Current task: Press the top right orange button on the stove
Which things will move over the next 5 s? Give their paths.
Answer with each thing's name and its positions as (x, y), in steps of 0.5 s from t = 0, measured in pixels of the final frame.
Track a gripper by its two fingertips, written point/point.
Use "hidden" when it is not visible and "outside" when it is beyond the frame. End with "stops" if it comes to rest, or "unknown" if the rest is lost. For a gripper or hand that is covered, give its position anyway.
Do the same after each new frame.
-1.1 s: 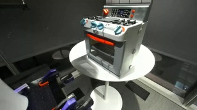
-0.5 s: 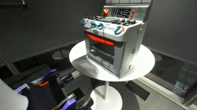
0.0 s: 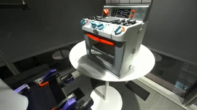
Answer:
black robot gripper: outside outside outside outside outside (129, 7)/(144, 3) (130, 8)/(144, 5) (130, 9)/(145, 7) (131, 10)/(146, 8) (132, 11)/(146, 9) (130, 11)/(144, 9)

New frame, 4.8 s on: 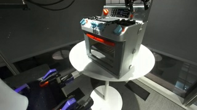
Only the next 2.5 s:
black robot gripper: (132, 12)/(146, 10) (128, 9)/(142, 7) (124, 7)/(137, 4) (114, 6)/(127, 3) (102, 5)/(115, 2) (92, 3)/(104, 2)

